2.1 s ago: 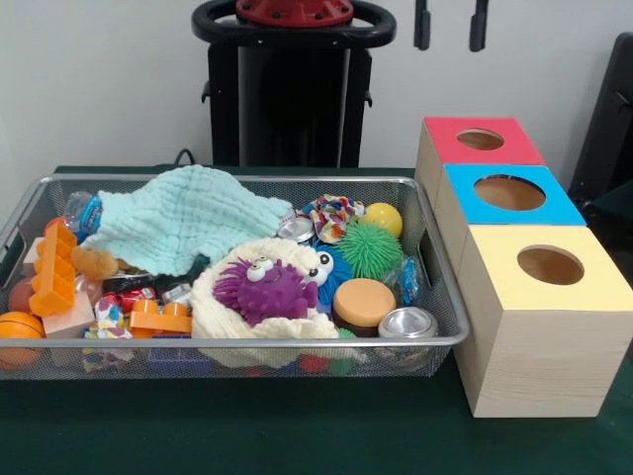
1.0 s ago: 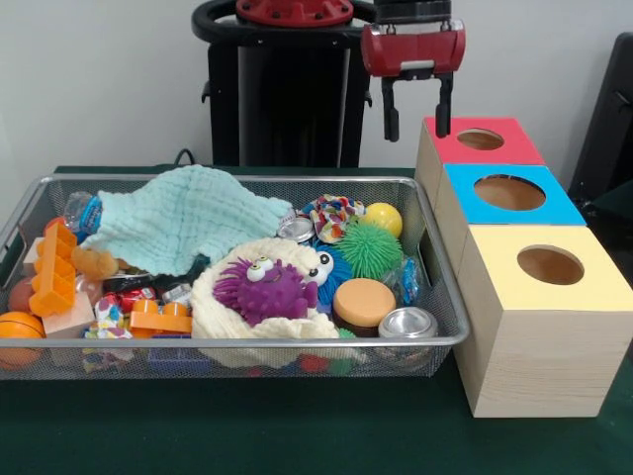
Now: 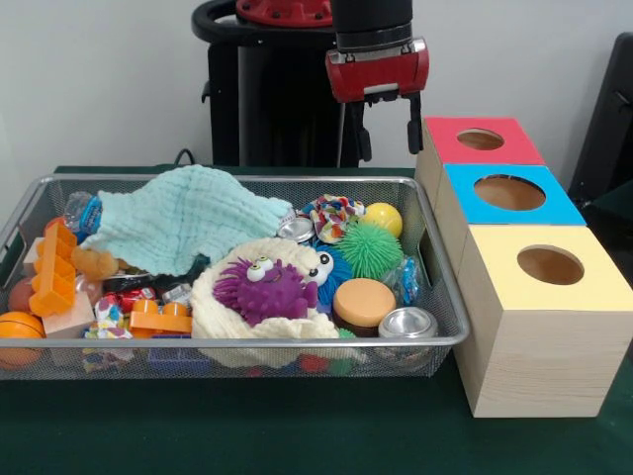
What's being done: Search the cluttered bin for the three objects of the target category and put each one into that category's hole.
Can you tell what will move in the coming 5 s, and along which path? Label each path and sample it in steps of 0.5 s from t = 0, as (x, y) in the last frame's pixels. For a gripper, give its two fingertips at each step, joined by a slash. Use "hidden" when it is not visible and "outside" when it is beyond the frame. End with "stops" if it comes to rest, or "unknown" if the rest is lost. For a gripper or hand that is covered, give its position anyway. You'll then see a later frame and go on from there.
gripper: (407, 152)/(369, 158) (403, 154)/(366, 160) (402, 166)/(363, 170) (366, 173)/(324, 174) (346, 174)/(301, 174) (320, 174)/(275, 173) (318, 174)/(272, 173) (304, 174)/(258, 173) (293, 174)/(247, 172) (302, 192)/(257, 191) (343, 221)/(301, 223)

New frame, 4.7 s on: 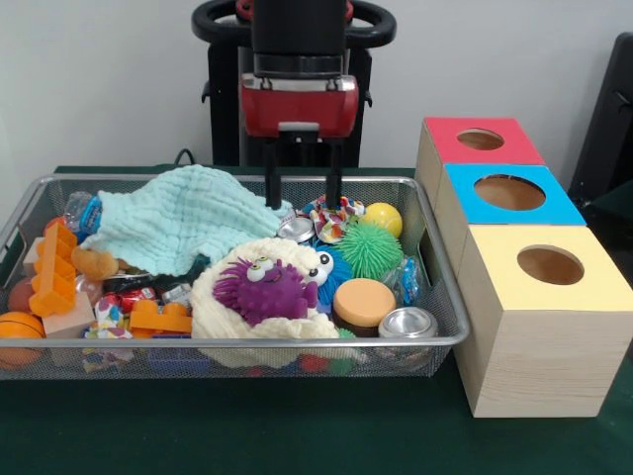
gripper: (314, 202)/(269, 202) (352, 225)/(310, 227) (378, 231)/(336, 234) (372, 233)/(329, 234) (373, 227)/(332, 229) (385, 207)/(348, 209) (391, 192)/(356, 195) (391, 193)/(357, 196) (418, 192)/(386, 195) (433, 208)/(401, 210) (421, 215)/(389, 218)

